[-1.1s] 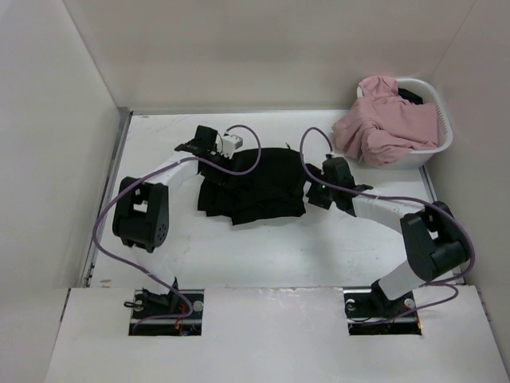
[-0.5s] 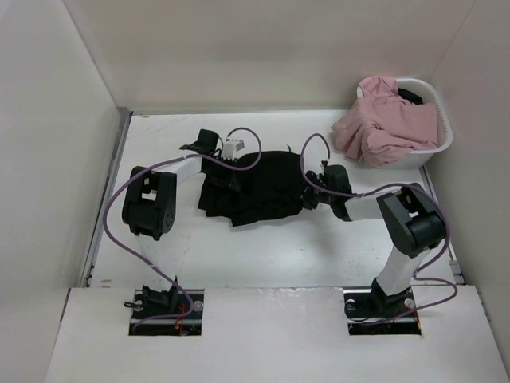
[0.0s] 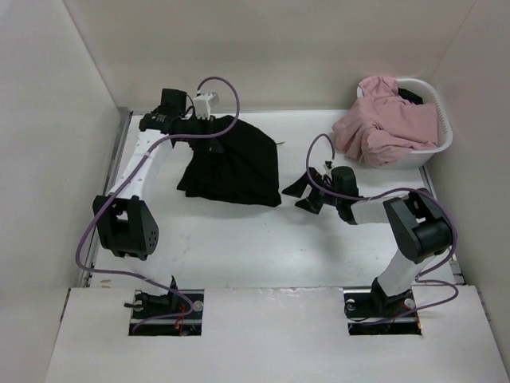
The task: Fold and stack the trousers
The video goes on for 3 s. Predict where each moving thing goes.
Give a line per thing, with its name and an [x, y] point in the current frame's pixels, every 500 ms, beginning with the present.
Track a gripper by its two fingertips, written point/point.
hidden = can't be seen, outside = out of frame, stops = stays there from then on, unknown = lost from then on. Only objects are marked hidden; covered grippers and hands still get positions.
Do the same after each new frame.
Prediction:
black trousers: [233, 164] [221, 173] [222, 175] [233, 184] [258, 198] stops
robot's left gripper: [222, 151]/[224, 151] [183, 172]/[192, 173] [172, 169]/[187, 171] [190, 203]/[194, 203] [199, 209]/[212, 216] [115, 187]/[140, 186] [114, 211]/[140, 205]
robot's right gripper: [283, 191]/[294, 203] [270, 176]/[282, 186] [254, 180]/[269, 191] [271, 207]/[271, 207] [296, 209]/[311, 221] [352, 172]/[380, 181] [369, 179]/[399, 189]

